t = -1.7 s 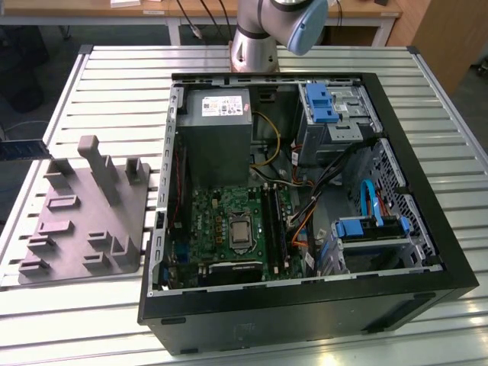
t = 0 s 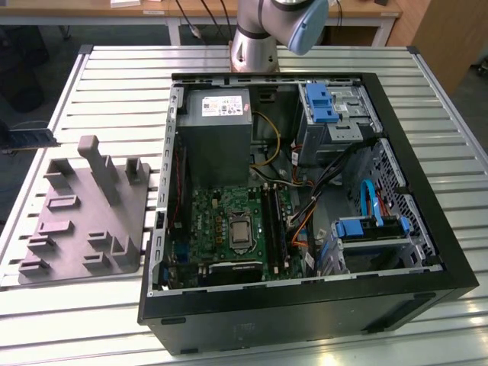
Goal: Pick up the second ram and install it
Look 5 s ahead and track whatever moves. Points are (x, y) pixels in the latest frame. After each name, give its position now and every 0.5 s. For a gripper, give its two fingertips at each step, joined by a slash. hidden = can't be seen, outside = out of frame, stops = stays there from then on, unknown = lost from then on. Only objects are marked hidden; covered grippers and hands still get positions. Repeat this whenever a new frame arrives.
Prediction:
dark blue RAM stick: (6, 140) (16, 140) (27, 140) (37, 140) (47, 140) (56, 139) (65, 139) (74, 138) (82, 138) (92, 137) (100, 137)
robot gripper: (3, 143)/(6, 137) (13, 143)/(16, 137) (24, 143)/(27, 137) (34, 143)/(37, 137) (44, 143)/(47, 137) (53, 142)/(56, 136) (62, 142)/(65, 136) (71, 141)/(74, 135) (80, 141)/(82, 135) (90, 140)/(92, 134) (99, 140)/(101, 134)

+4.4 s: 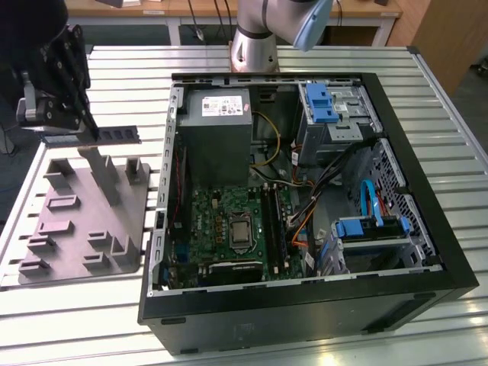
dark blue RAM stick: (91, 137) (99, 137) (107, 136) (115, 136) (124, 135) (132, 135) (141, 135) (150, 134) (159, 134) (167, 133) (176, 133)
robot gripper: (88, 140)/(91, 134) (97, 140)/(99, 134) (106, 139)/(108, 133) (114, 139)/(116, 133) (122, 139)/(125, 133) (131, 139)/(133, 133) (140, 138)/(142, 132) (149, 138)/(151, 132) (158, 137)/(159, 131) (166, 137)/(168, 131) (175, 136)/(177, 130)

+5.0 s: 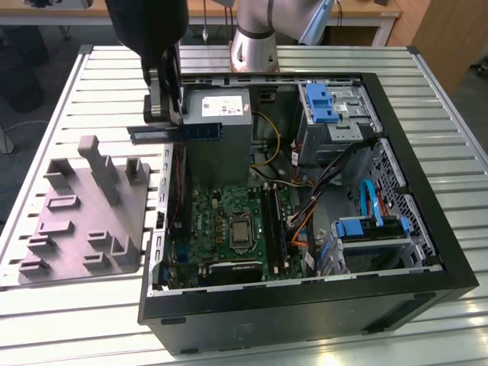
dark blue RAM stick: (176, 133) (184, 133) (192, 133) (201, 132) (209, 132) (217, 132) (224, 132) (232, 132) (239, 132) (243, 136) (247, 141)
robot gripper: (175, 136)/(177, 130) (184, 136)/(185, 130) (192, 136)/(193, 130) (201, 136)/(202, 130) (210, 136)/(210, 130) (218, 136)/(218, 129) (226, 135)/(225, 129) (234, 135)/(233, 129) (242, 135)/(241, 129) (246, 139)/(245, 133) (251, 144)/(249, 138)

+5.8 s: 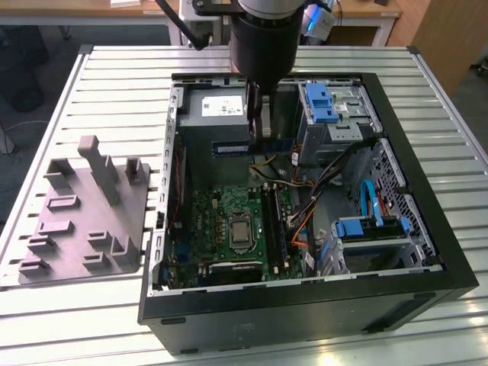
dark blue RAM stick: (254, 148) (256, 153) (258, 158) (259, 162) (261, 168) (262, 173) (264, 178) (265, 185) stops
robot gripper: (258, 151)/(256, 145) (259, 156)/(258, 150) (261, 161)/(260, 155) (263, 165)/(262, 159) (265, 171)/(263, 165) (267, 176)/(265, 170) (268, 181)/(266, 175) (270, 188)/(267, 182) stops

